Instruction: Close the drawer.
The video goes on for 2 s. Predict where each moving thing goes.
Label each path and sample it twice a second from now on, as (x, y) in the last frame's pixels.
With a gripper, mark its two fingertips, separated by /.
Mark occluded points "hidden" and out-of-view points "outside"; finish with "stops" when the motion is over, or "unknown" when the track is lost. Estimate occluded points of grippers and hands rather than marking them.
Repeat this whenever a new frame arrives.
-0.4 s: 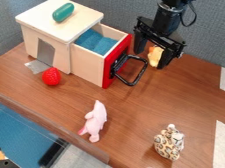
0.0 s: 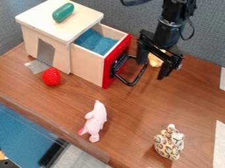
wooden drawer with red front and black handle: (99, 53) (99, 53) (99, 53) (88, 49) (77, 44)
black robot gripper: (140, 64)/(160, 79) (134, 66)/(152, 83) (129, 78)/(141, 92) (118, 75)/(127, 85) (106, 72)/(112, 78)

